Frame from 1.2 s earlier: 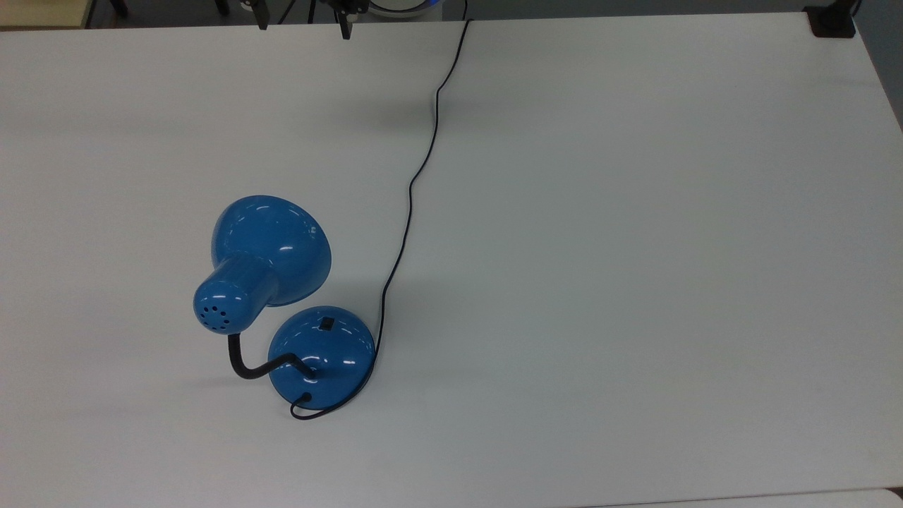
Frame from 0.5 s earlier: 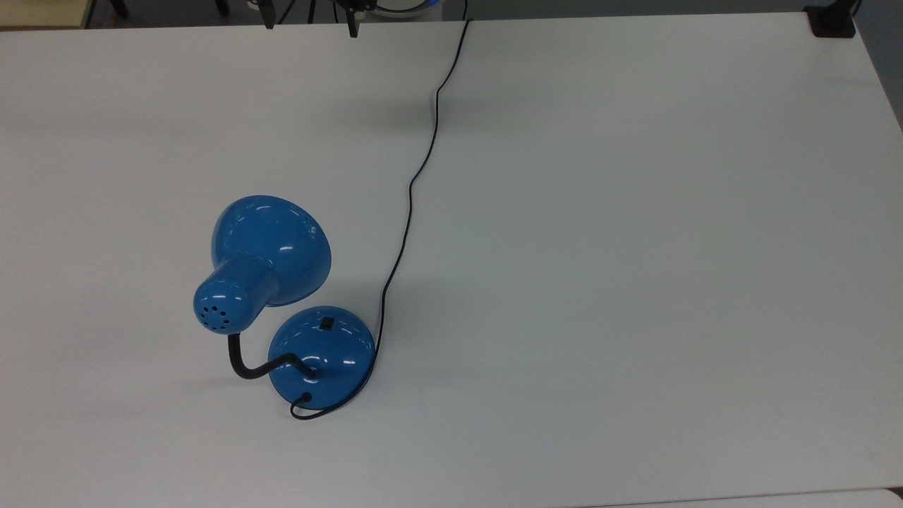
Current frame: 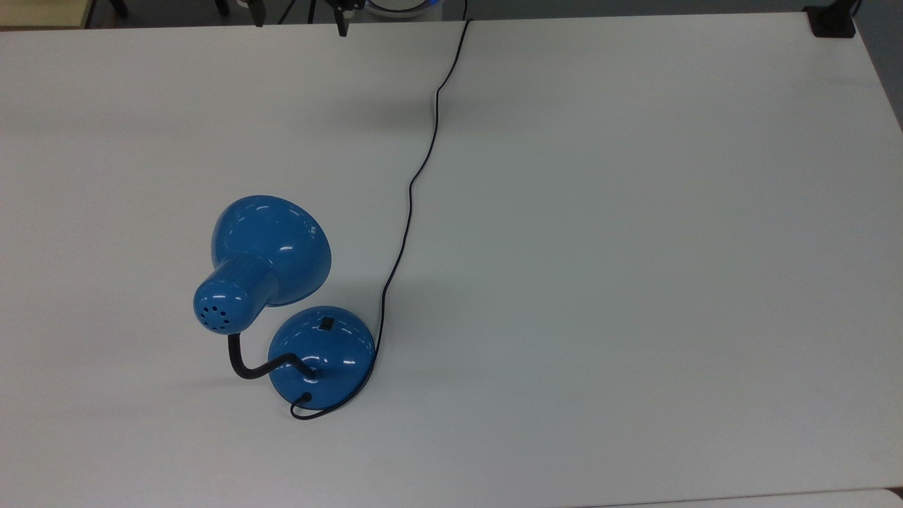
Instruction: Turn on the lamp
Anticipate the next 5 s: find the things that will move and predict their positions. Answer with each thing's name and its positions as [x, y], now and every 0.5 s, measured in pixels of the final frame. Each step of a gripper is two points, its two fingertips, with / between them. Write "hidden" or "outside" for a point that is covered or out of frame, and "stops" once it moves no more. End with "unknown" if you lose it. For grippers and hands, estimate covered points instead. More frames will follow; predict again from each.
black robot gripper: [260, 25]/[343, 35] [275, 50]/[327, 56] [309, 109]/[317, 109] [316, 192]/[323, 192] [330, 255]/[335, 255] [325, 288]/[330, 288] [323, 324]/[329, 324] [328, 333]/[334, 333] [324, 331]/[331, 331] [324, 286]/[334, 286] [336, 214]/[350, 214]

